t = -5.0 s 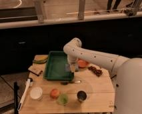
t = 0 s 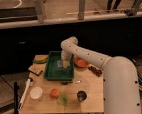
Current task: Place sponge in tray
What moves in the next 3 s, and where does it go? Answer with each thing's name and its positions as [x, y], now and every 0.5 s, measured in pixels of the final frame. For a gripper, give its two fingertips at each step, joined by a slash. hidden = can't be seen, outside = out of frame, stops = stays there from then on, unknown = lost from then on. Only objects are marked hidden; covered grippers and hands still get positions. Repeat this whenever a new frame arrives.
blue sponge: [63, 64] [63, 65] [63, 67] [63, 68] [63, 70] [63, 71] [63, 71]
robot's right gripper: [64, 66]/[63, 62] [64, 67]/[62, 62] [63, 67]/[62, 62] [64, 69]/[61, 59] [64, 70]/[61, 58] stops

